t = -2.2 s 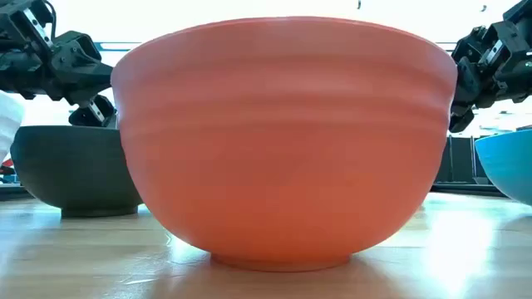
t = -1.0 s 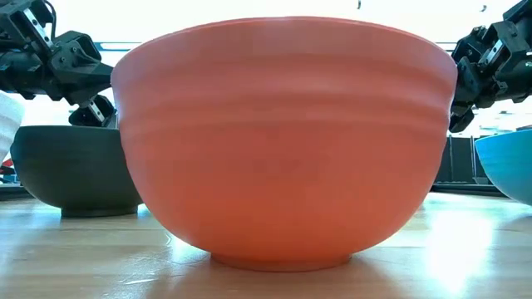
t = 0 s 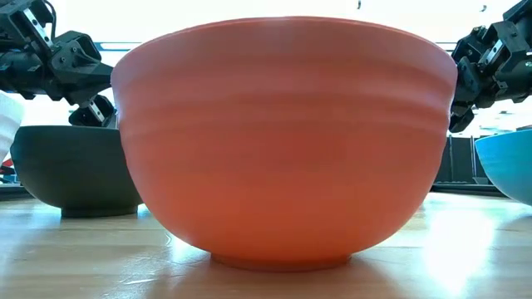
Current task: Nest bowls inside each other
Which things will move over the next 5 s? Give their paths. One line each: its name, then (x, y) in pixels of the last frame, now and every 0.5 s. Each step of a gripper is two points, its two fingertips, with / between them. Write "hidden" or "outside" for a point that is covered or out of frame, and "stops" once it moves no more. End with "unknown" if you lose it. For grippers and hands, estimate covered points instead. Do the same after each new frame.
right gripper: (420, 87)/(426, 133) (403, 71)/(407, 112) outside outside outside outside outside outside outside outside outside

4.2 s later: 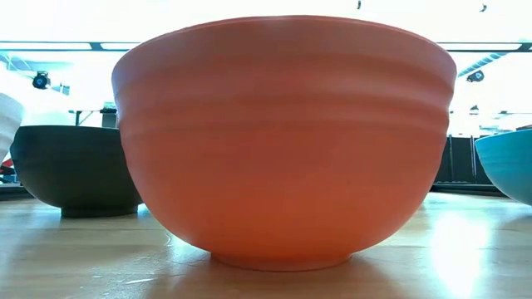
blue bowl: (517, 166) (517, 166) (517, 166) (517, 166) (517, 166) (517, 166) (517, 166) (517, 166) (518, 166) (526, 156) (514, 56)

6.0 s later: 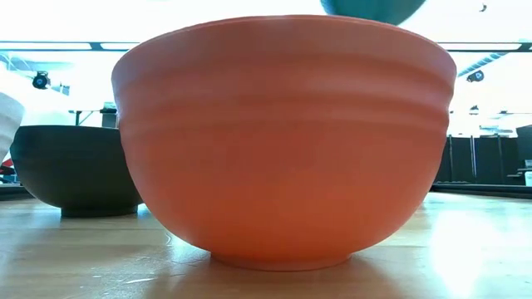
blue bowl: (372, 3) (292, 5) (261, 12) hidden hidden hidden hidden hidden hidden hidden hidden
right gripper: outside outside outside (288, 57)/(296, 57) (293, 75)/(301, 75) (298, 92)/(307, 92) (299, 107)/(308, 107) (298, 120)/(309, 120) (298, 134)/(309, 134) (296, 122)/(313, 122) (294, 103)/(319, 103)

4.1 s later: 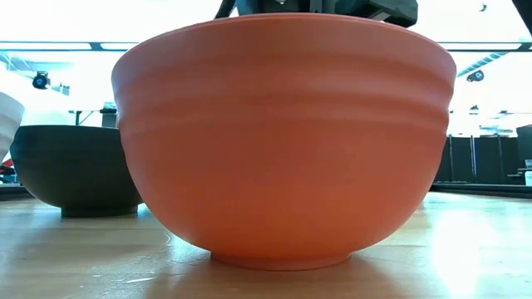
left gripper: outside outside outside outside outside outside outside outside (188, 92)/(218, 84) (195, 113)/(224, 106) (203, 134)/(229, 129)
right gripper: (298, 137)/(309, 137) (295, 118)/(315, 118) (293, 99)/(320, 99) (291, 73)/(322, 73) (313, 27)/(344, 29) (352, 6)/(384, 11) (351, 19)/(378, 29) (350, 33)/(373, 47) (346, 42)/(366, 58) (337, 42)/(357, 58) (328, 42)/(349, 58)

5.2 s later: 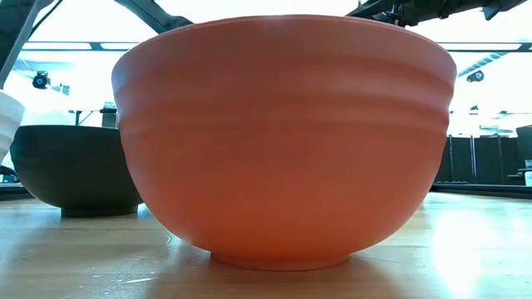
mint green bowl: hidden hidden hidden hidden (190, 15) (214, 10) (253, 2) hidden hidden hidden hidden
left gripper: (206, 143)/(231, 138) (210, 149)/(225, 146) (213, 150)/(221, 149) (195, 114)/(203, 112) outside outside outside outside (251, 96)/(259, 96) (250, 106)/(258, 106) (249, 117)/(258, 117)

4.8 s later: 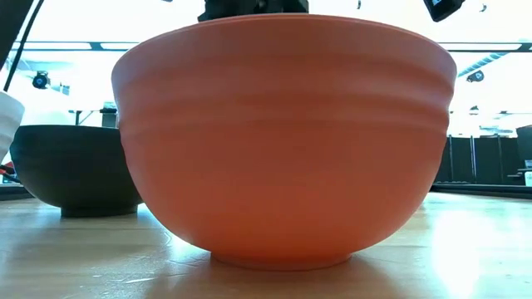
left gripper: (249, 112)/(258, 112) (249, 123)/(258, 123) (249, 135)/(258, 135) (248, 143)/(264, 143) (239, 125)/(273, 122) (233, 98)/(272, 91) (229, 75)/(270, 66) outside outside outside (179, 46)/(199, 33)
right gripper: outside outside outside outside outside outside outside outside (397, 55)/(419, 64) (399, 71)/(428, 83) (378, 54)/(407, 62)

